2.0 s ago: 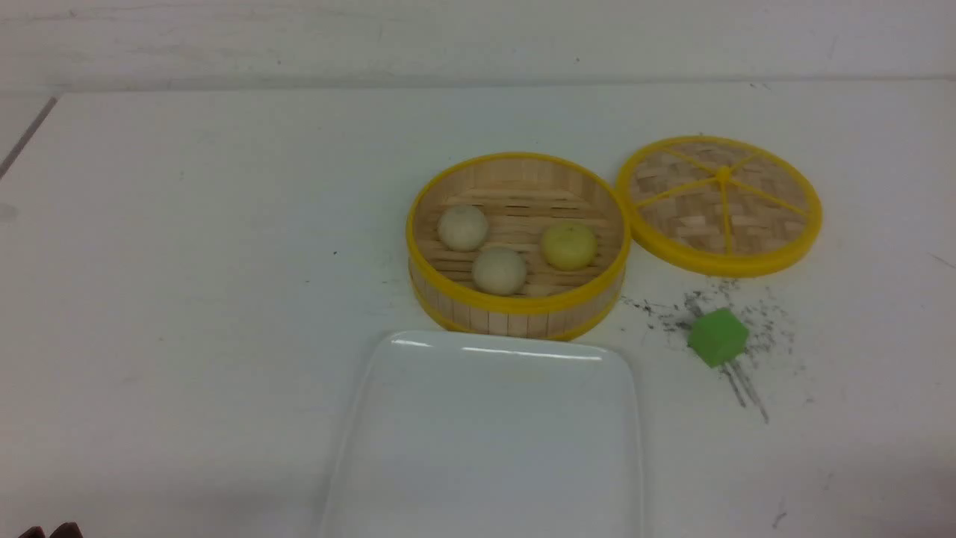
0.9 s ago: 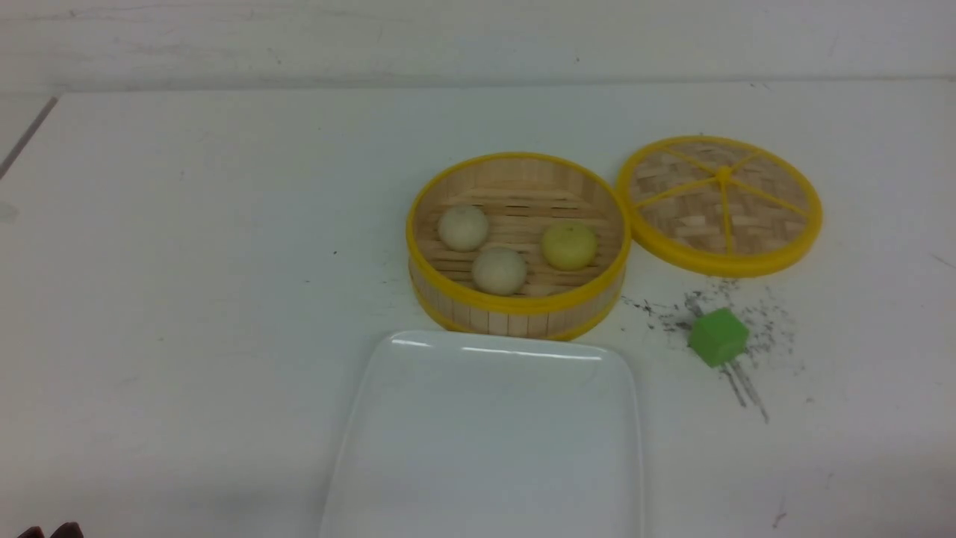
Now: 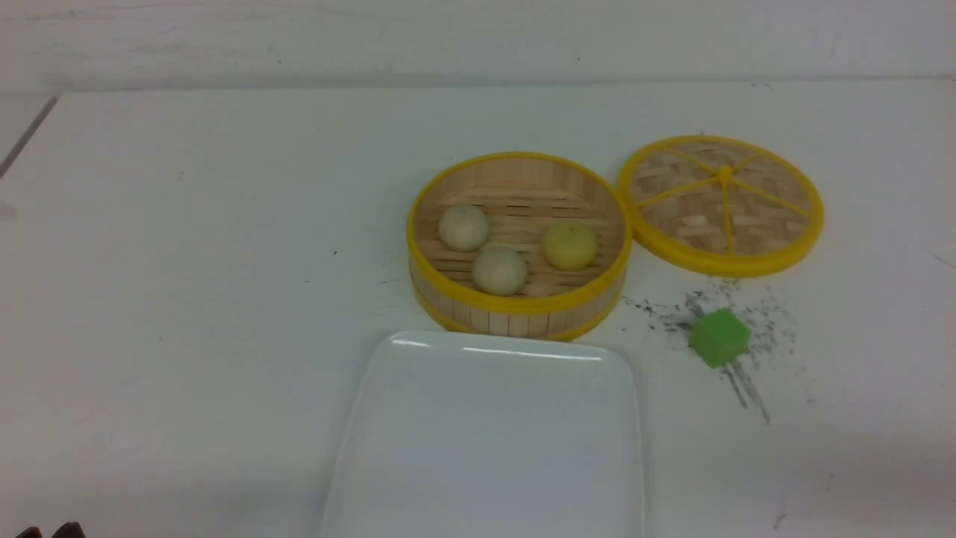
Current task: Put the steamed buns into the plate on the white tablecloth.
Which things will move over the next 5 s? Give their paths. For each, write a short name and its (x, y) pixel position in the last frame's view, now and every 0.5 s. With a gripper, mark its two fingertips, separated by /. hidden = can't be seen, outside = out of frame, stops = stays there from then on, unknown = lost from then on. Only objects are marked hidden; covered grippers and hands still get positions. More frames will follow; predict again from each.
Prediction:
yellow steamed bun: (569, 245) (569, 245) (569, 245) (569, 245) (569, 247) (600, 212) (594, 297) (577, 414) (570, 459) stops
robot's left gripper: outside outside outside outside outside outside outside outside outside outside (103, 535)/(114, 513)
robot's right gripper: outside (858, 393)/(859, 393) (638, 292)/(640, 292) (561, 210)/(584, 201) (548, 241)/(574, 228) (589, 196)/(591, 195) (568, 369)/(571, 367) (543, 443)/(569, 426) (588, 370)/(613, 351) (824, 299)/(824, 299) (944, 402)/(945, 401)

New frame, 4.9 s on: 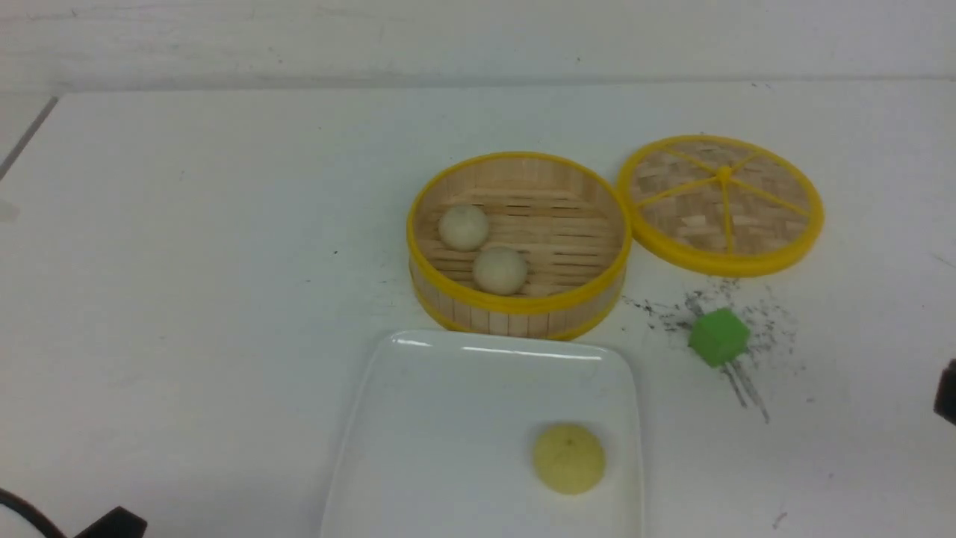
white steamed bun: (499, 271) (499, 271) (499, 271) (499, 271) (499, 271) (501, 267) (453, 333) (425, 402) (437, 430) stops
white steamed bun: (463, 227) (463, 227) (463, 227) (463, 227) (463, 227) (463, 227) (463, 227) (463, 227) (462, 228) (458, 231) (449, 210)
robot's left gripper: outside/(123, 527) (21, 441)/(26, 435) (205, 357)/(205, 357) (417, 258)/(437, 259) (476, 231)/(522, 235) (504, 263)/(510, 264) (435, 126)/(438, 126) (417, 403)/(426, 404) (443, 280)/(497, 283) (465, 198)/(507, 199) (470, 224)/(472, 224)
robot's right gripper: (939, 385)/(940, 384) (949, 407)/(950, 405) outside outside outside outside outside outside outside stops

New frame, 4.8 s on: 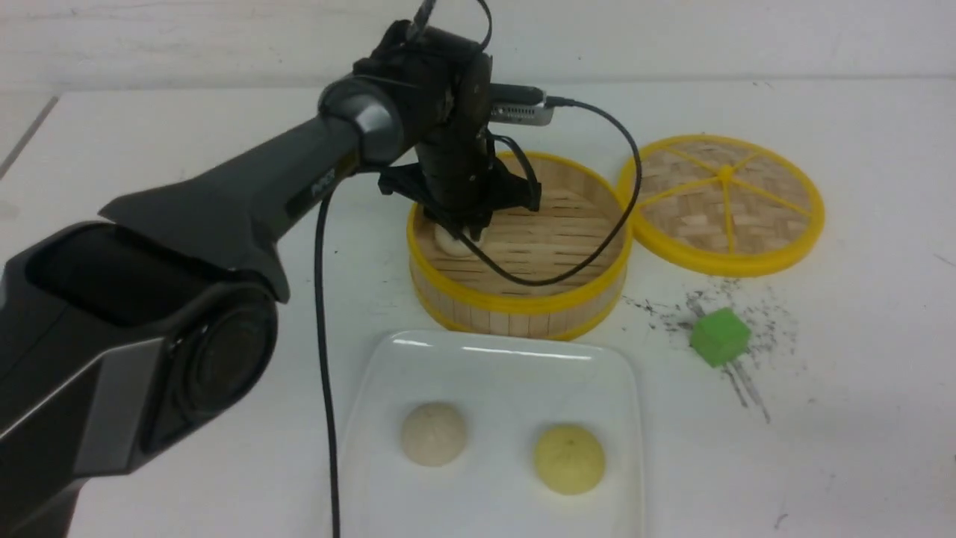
white steamed bun: (459, 232) (429, 167) (391, 279) (390, 405) (424, 366) (435, 377) (445, 380) stops
robot's left gripper: (464, 232)/(478, 234) (432, 104)/(435, 104) (367, 345)/(370, 346) (383, 392)/(387, 393) (412, 379)/(420, 379) (409, 294)/(461, 294) (419, 253)/(420, 253) (419, 252)/(419, 252) (406, 260)/(406, 260) (371, 219)/(371, 219) (164, 230)/(165, 230)
robot's right gripper: outside outside outside outside (955, 473)/outside outside outside (947, 533)/(948, 532) outside outside outside

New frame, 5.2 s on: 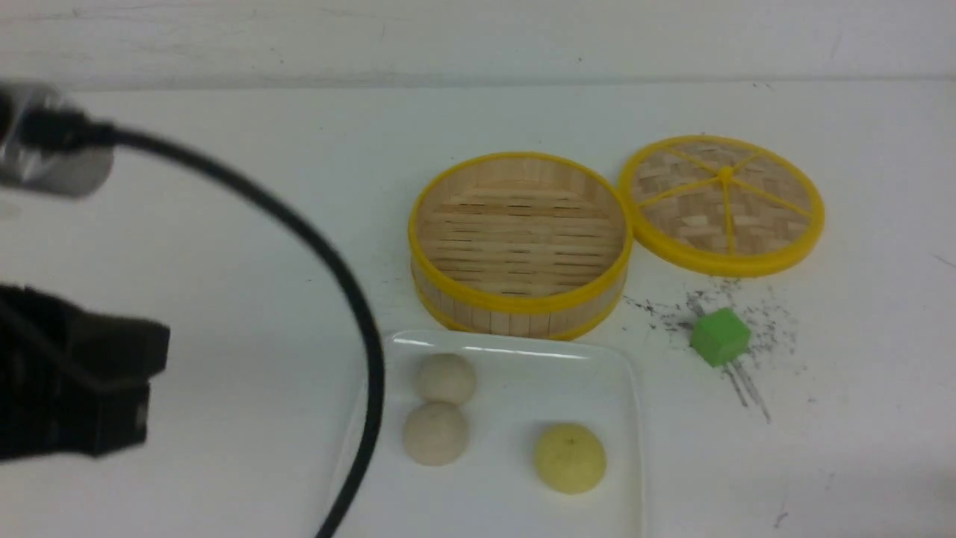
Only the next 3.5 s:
robot's left gripper: (151, 332)/(151, 332) (185, 328)/(187, 329) (183, 328)/(187, 329) (124, 417)/(129, 417) (54, 527)/(62, 527) outside stops

